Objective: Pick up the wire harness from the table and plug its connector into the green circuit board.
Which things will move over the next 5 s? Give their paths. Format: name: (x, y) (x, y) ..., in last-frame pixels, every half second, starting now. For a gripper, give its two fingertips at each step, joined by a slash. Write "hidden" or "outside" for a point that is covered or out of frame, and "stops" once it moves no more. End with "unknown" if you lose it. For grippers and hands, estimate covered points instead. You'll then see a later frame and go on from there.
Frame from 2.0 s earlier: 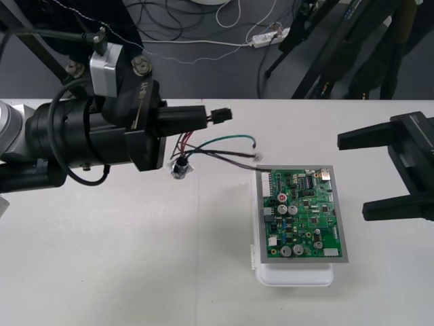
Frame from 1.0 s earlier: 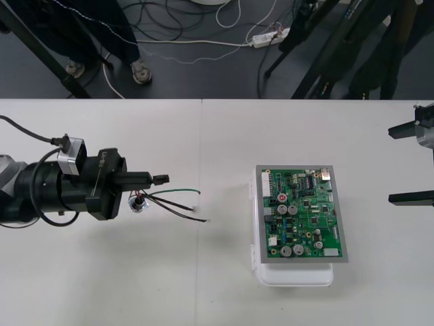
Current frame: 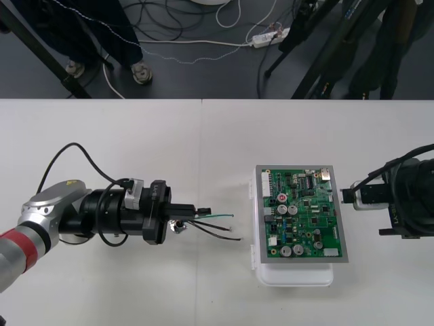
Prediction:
wire harness with black connector: (202, 223) (210, 222) (218, 221) (222, 222) (226, 223) (230, 224) (231, 225) stops
left gripper: (195, 209)/(195, 215) (207, 206)/(206, 213) (219, 204)/(218, 211) (228, 204)/(227, 211) (236, 205)/(236, 212) (243, 207)/(242, 214) (246, 210)/(245, 217) (247, 214)/(246, 221) stops
right gripper: (372, 190)/(379, 232) (364, 190)/(371, 231) (355, 190)/(362, 230) (346, 192)/(353, 232) (337, 194)/(343, 234) (334, 194)/(340, 233) stops

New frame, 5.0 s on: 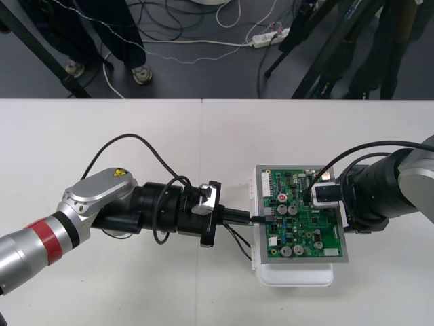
left gripper: (250, 215)/(249, 221) (250, 214)/(249, 221) (251, 213)/(250, 220) (252, 213)/(252, 220) (254, 213)/(253, 220) (256, 213)/(256, 221) (250, 201)/(250, 224) (209, 169)/(209, 204) (148, 130)/(149, 166) (103, 69)/(104, 109) (94, 52)/(95, 91)
right gripper: (334, 192)/(340, 230) (334, 192)/(340, 230) (334, 192)/(340, 231) (332, 192)/(338, 232) (332, 192)/(338, 232) (332, 193)/(338, 233) (332, 193)/(338, 233) (340, 189)/(351, 232) (353, 183)/(371, 231) (340, 173)/(362, 236) (328, 141)/(348, 212)

